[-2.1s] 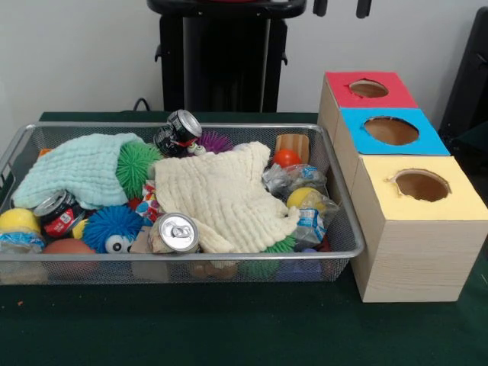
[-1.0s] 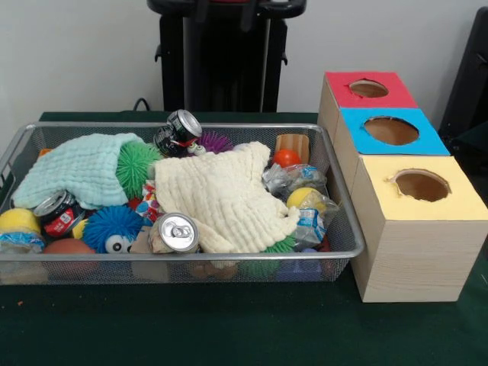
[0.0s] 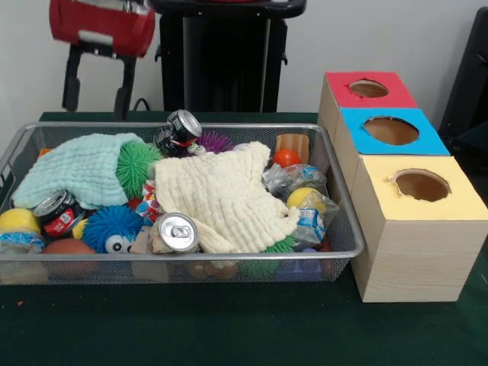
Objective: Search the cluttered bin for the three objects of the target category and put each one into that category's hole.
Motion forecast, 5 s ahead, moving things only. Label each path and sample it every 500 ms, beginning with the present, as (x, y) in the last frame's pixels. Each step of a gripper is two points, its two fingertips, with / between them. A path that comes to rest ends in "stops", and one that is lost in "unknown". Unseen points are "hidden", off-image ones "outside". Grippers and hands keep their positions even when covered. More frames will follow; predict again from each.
crumpled polka-dot paper: (164, 201) (164, 201) (164, 201) (165, 202) (164, 202) (164, 201) (164, 201) (167, 203) (167, 204) (170, 200) (176, 197)
cream cloth: (224, 197) (224, 197) (224, 197) (224, 197) (224, 197) (224, 197) (225, 197) (229, 198) (228, 198) (232, 198) (246, 199)
gripper: (108, 119)/(71, 112) (152, 183)/(119, 181) (181, 225)/(149, 225) (181, 229)/(149, 228) (163, 214)/(129, 210) (135, 185)/(103, 178) (150, 192)/(121, 186) (157, 201)/(130, 195) (151, 206)/(124, 200) (170, 192)/(143, 188) (227, 199)/(200, 200)

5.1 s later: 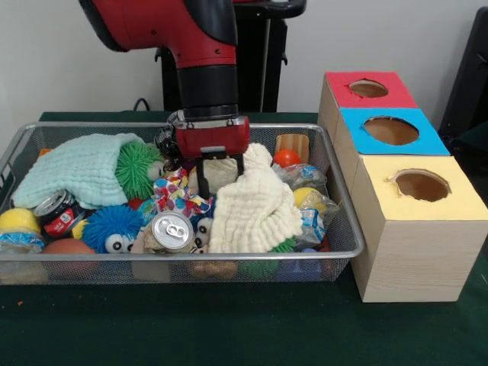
crumpled polka-dot paper: (177, 196) (174, 198) (173, 198) (173, 198) (173, 198) (173, 198) (173, 198) (173, 198) (174, 199) (181, 200) (195, 202)
cream cloth: (249, 200) (263, 201) (271, 197) (271, 195) (264, 197) (261, 198) (261, 198) (261, 198) (261, 198) (262, 198) (267, 198)
gripper: (231, 199)/(204, 201) (258, 206)/(230, 209) (257, 197)/(228, 197) (271, 154)/(242, 152) (255, 145)/(224, 139) (215, 158)/(184, 151) (181, 169)/(153, 160) (161, 186)/(133, 178) (166, 199)/(139, 192) (181, 207)/(153, 203) (205, 211)/(176, 209)

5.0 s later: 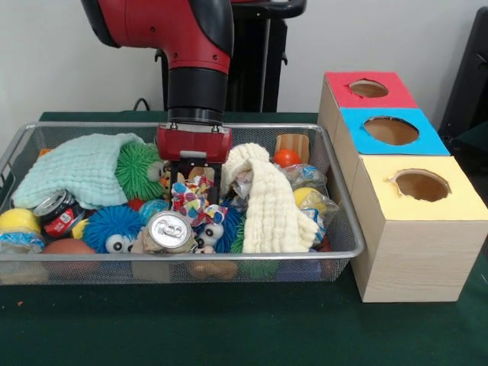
crumpled polka-dot paper: (195, 202) (207, 206) (214, 202) (247, 165) (294, 126) (364, 108) (426, 105) (453, 111) (434, 142) (412, 171) (423, 178)
crushed beige can: (168, 232) (166, 232) (167, 232) (178, 234) stops
gripper: (205, 211)/(176, 209) (210, 212)/(196, 212) (208, 210)/(208, 210) (239, 168)/(239, 168) (283, 122)/(283, 122) (369, 100)/(369, 100) (424, 100)/(424, 100) (447, 105)/(447, 105) (423, 139)/(423, 139) (397, 172)/(397, 172) (421, 176)/(421, 176)

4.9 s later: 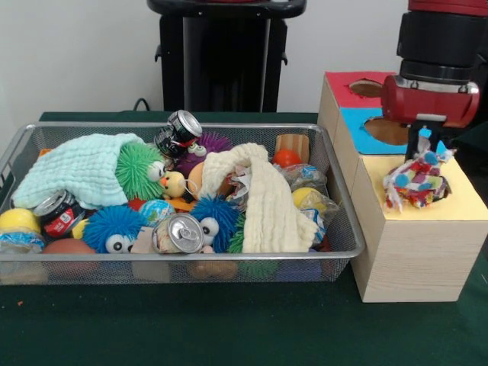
crumpled polka-dot paper: (417, 179) (449, 174) (447, 179) (435, 184) (424, 190) (423, 199) (423, 202) (425, 203) (429, 201) (428, 197) (424, 193)
gripper: (414, 177)/(414, 177) (449, 171)/(449, 171) (447, 178)/(447, 178) (425, 187)/(425, 187) (400, 200)/(400, 200) (399, 222)/(399, 222) (405, 230)/(405, 230) (410, 227)/(410, 227) (419, 235)/(419, 235) (411, 227)/(411, 227) (402, 214)/(402, 214)

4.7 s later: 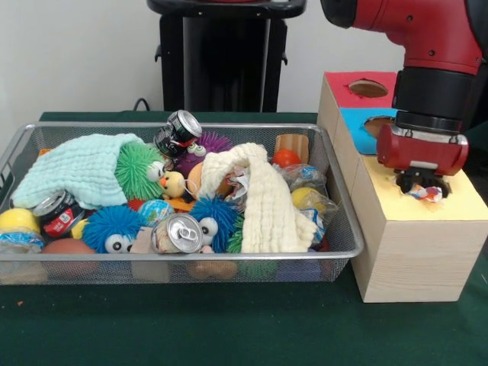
crumpled polka-dot paper: (425, 195) (424, 191) (425, 184) (426, 182) (427, 181) (426, 183) (425, 184) (424, 186) (422, 192) stops
gripper: (406, 221)/(406, 221) (402, 206)/(402, 206) (409, 185)/(405, 184) (428, 182)/(397, 177) (430, 179)/(399, 174) (443, 167)/(412, 163) (441, 157)/(441, 157) (439, 162)/(439, 162) (426, 190)/(426, 190) (417, 200)/(417, 200) (405, 202)/(405, 202)

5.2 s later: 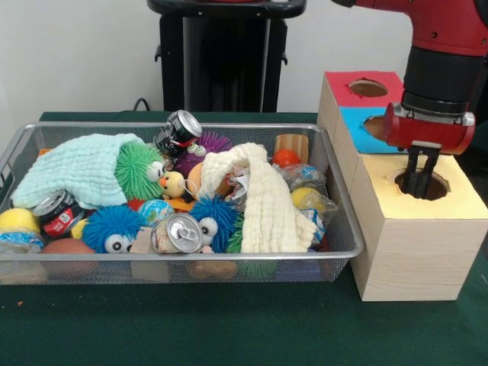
gripper: (409, 196)/(409, 196) (418, 176)/(418, 176) (428, 135)/(428, 135) (374, 108)/(374, 108) (308, 106)/(308, 106) (261, 104)/(261, 104) (247, 117)/(214, 98) (237, 144)/(204, 124) (236, 180)/(207, 161) (242, 196)/(215, 178) (242, 207)/(217, 193)

